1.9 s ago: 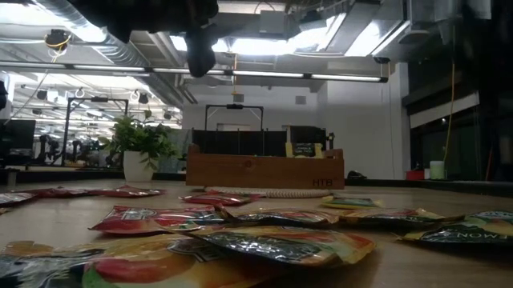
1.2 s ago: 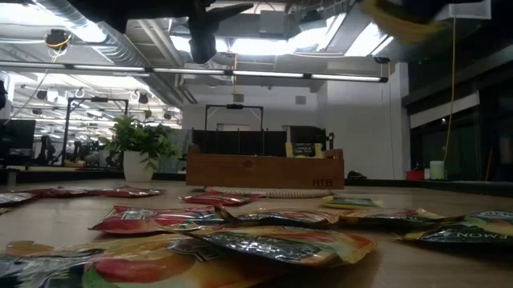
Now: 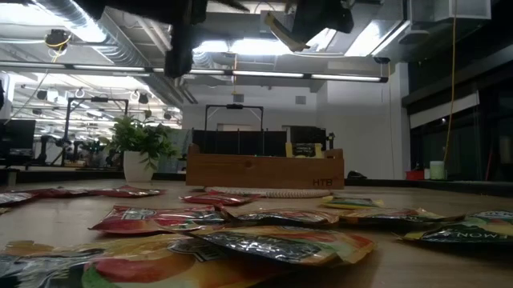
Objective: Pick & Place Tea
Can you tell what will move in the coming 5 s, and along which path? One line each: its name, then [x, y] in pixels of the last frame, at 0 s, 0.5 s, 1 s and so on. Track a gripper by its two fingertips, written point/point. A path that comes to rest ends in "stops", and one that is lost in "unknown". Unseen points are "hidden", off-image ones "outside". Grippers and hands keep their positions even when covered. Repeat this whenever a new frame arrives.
robot's left gripper: [245, 32]/[249, 9] [251, 28]/[255, 9] [256, 35]/[262, 7] [280, 27]/[285, 4] [278, 30]/[278, 28] [276, 17]/[276, 17] outside outside outside outside outside
robot's right gripper: [291, 48]/[292, 48] [291, 48]/[292, 49] [289, 46]/[290, 47] [291, 46]/[291, 47] [289, 45]/[289, 46] [296, 11]/[304, 26] outside outside outside outside outside

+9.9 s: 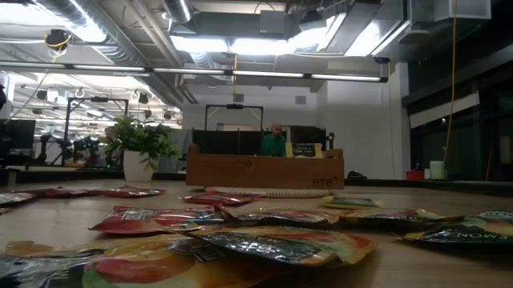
yellow lemon tea packet: hidden [293, 37] [313, 74] [323, 108] [322, 114] [319, 112] [318, 127] [314, 135] [310, 142] [308, 154] [308, 156]
robot's right gripper: outside [303, 28]/[303, 28] [320, 64]/[320, 64] [328, 100]/[328, 100] [326, 101]/[326, 101] [322, 95]/[322, 95] [323, 115]/[323, 115] [316, 119]/[316, 119] [315, 125]/[315, 125] [314, 125]/[312, 127] [310, 121]/[309, 124]

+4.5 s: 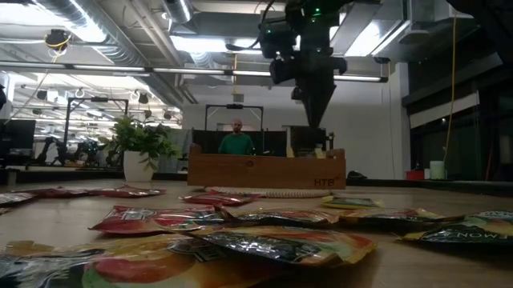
yellow lemon tea packet: [353, 202] [353, 202] [353, 202] [353, 202] [353, 202] [356, 203] [360, 203] [362, 203] [359, 203] [352, 175] [341, 138]
robot's right gripper: [313, 125]/[311, 127] [309, 119]/[308, 122] [301, 85]/[300, 93] [308, 39]/[311, 48] [328, 81]/[349, 91] [352, 161]/[381, 164] [353, 194]/[380, 195] [369, 206]/[380, 206] [371, 202]/[371, 202] [358, 151]/[358, 151] [344, 91]/[344, 91]

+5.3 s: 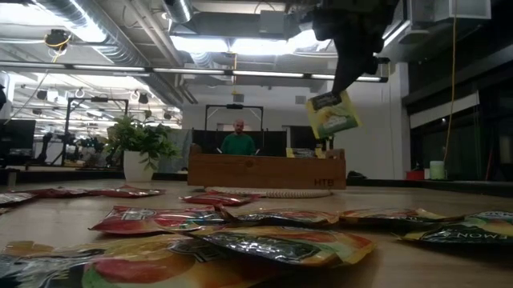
yellow lemon tea packet: [333, 114] [329, 120] [317, 117] [313, 112] [310, 121] [309, 131] [307, 141] [307, 152] [308, 161] stops
robot's right gripper: [333, 93]/[333, 93] [328, 97]/[328, 97] [318, 94]/[318, 94] [315, 93]/[315, 93] [310, 101]/[310, 101] [309, 111]/[309, 111] [306, 121]/[306, 121] [307, 127]/[307, 127] [307, 126]/[305, 129] [311, 110]/[310, 120] [334, 86]/[337, 110]

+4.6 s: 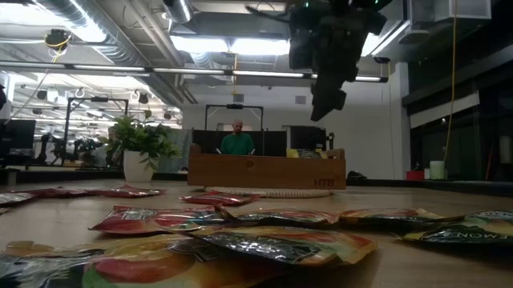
robot's right gripper: [314, 105]/[313, 118] [344, 80]/[348, 107] [405, 48]/[420, 86] outside/[511, 63] outside outside outside outside outside outside outside

